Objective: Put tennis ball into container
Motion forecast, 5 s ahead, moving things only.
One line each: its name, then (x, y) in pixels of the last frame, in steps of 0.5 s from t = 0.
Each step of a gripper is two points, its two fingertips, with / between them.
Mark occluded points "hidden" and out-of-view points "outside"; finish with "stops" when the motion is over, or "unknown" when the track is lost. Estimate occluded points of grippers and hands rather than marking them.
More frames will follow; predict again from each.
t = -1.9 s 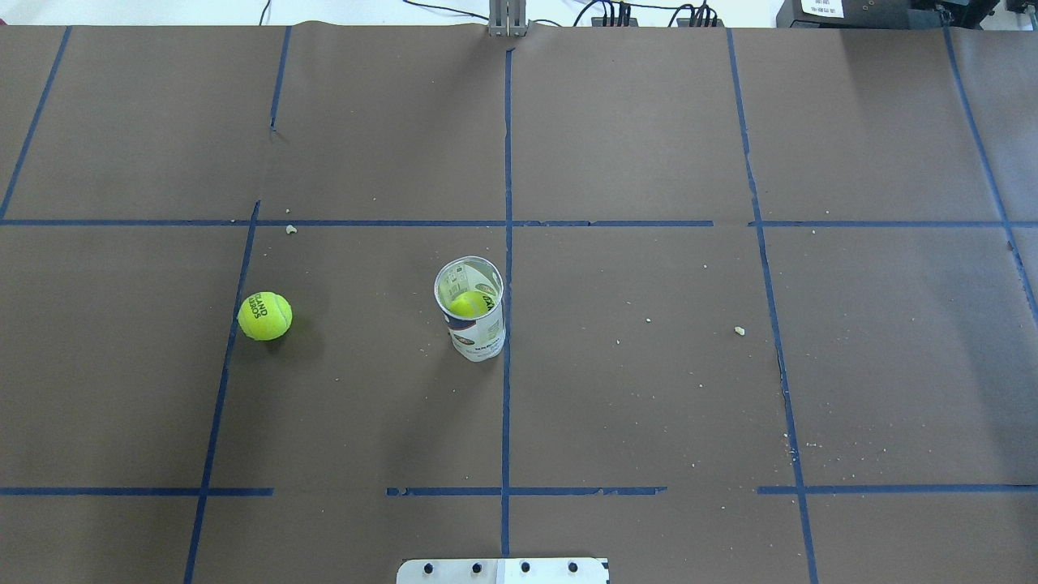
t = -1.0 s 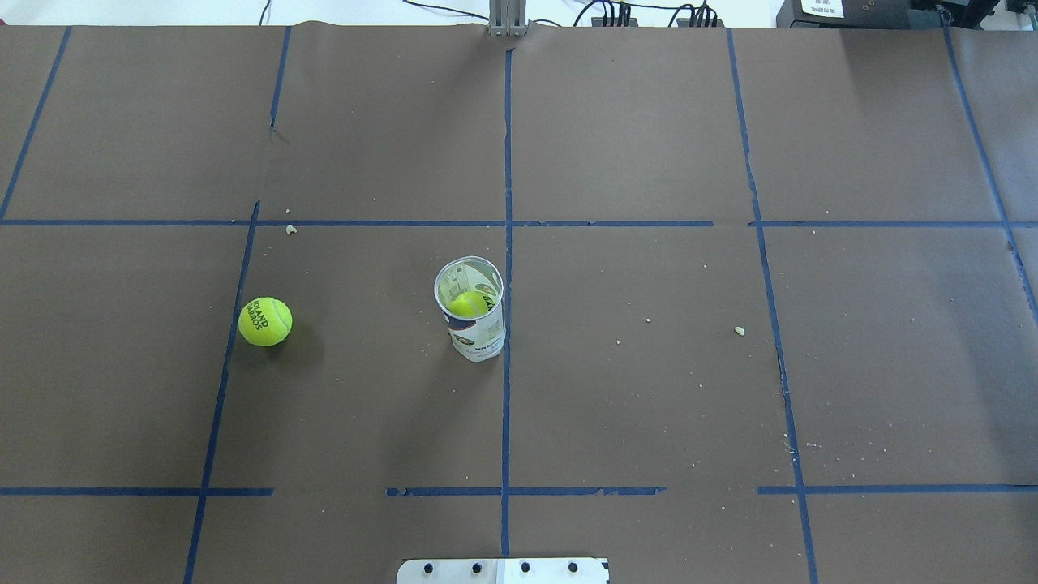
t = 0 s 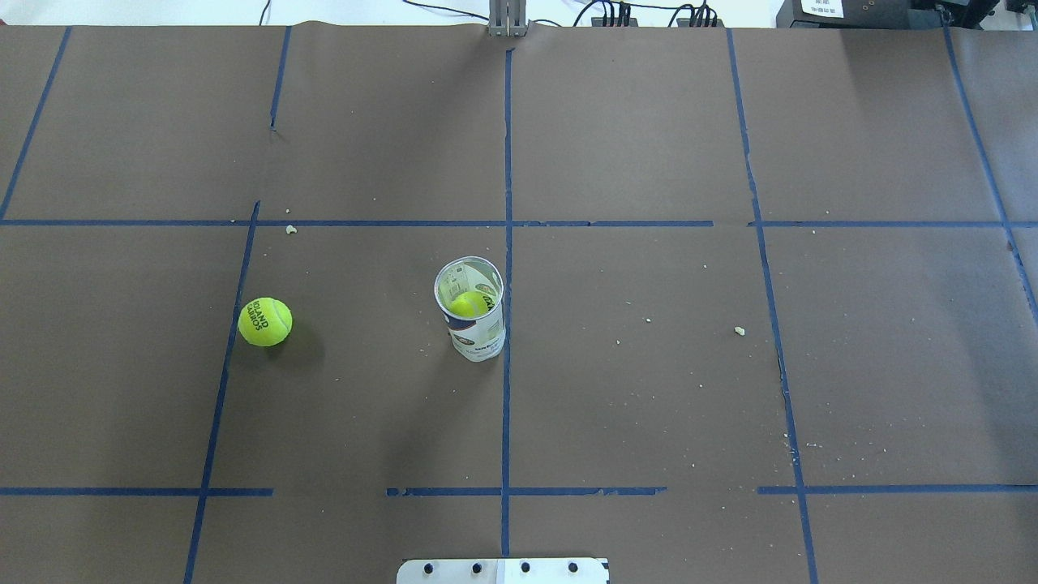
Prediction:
yellow tennis ball: (264, 321) (264, 321) (264, 321) (264, 321) (264, 321) (268, 319) (273, 312) (280, 290) (321, 255) (387, 257) (453, 259)
robot's left gripper: outside (68, 237)/(134, 231) (180, 275)/(242, 263) (229, 305)/(289, 293) (240, 317)/(299, 305) (249, 326)/(308, 316) (263, 321)/(304, 314) (264, 294)/(311, 283) (305, 264)/(362, 248) (400, 247)/(456, 227) (439, 270)/(492, 251)

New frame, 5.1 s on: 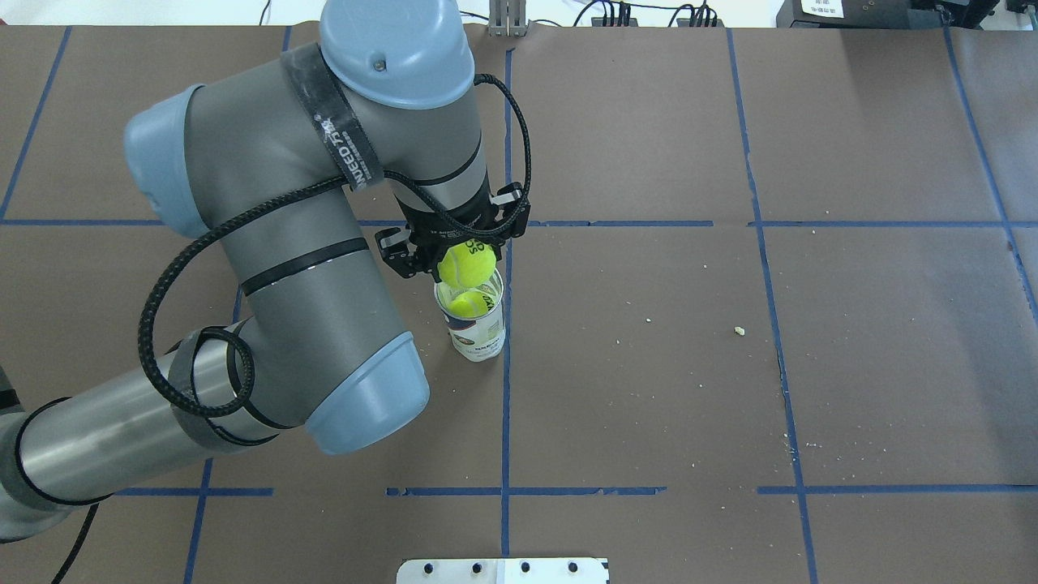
yellow tennis ball: (467, 260) (467, 279) (469, 292) stops
robot's left gripper: (442, 273)/(494, 254) (439, 277)/(494, 257) (425, 278)/(501, 251) (346, 263)/(426, 248) (138, 163)/(212, 172) outside outside outside outside outside outside

